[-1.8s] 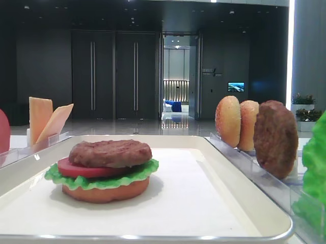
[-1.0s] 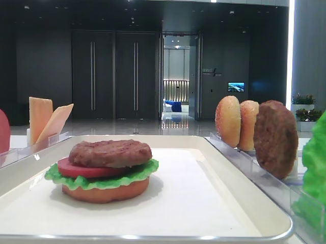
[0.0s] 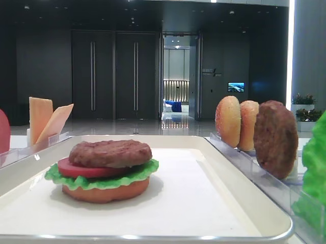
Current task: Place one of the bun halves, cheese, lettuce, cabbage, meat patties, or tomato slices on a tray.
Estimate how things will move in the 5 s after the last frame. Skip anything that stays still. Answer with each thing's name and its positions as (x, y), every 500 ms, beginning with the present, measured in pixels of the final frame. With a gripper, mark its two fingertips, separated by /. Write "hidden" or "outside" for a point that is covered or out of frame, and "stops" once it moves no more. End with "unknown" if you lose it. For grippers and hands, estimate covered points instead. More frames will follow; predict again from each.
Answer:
orange cheese slice: (53, 127) (53, 127) (53, 127) (53, 127) (53, 127) (53, 127) (67, 93) (62, 54) (36, 39) (91, 41) (123, 69)
robot's left gripper: outside outside (28, 77)/(52, 75) (54, 86)/(78, 84) (60, 103)/(84, 103) (62, 130)/(76, 131) (77, 88)/(78, 88) (73, 57)/(75, 57) (22, 31)/(24, 31) (107, 40)/(109, 39) (127, 56)/(129, 55)

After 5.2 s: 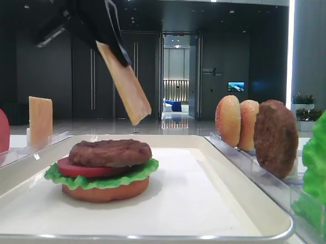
orange cheese slice: (124, 83) (122, 106) (119, 118) (108, 126) (96, 139) (95, 143) stops
robot's left gripper: (128, 74)/(130, 73) (126, 111)/(128, 110) (122, 113)/(124, 112) (104, 122)/(120, 114) (37, 116)/(75, 107) (18, 40)/(57, 31) outside/(8, 28) outside outside stops

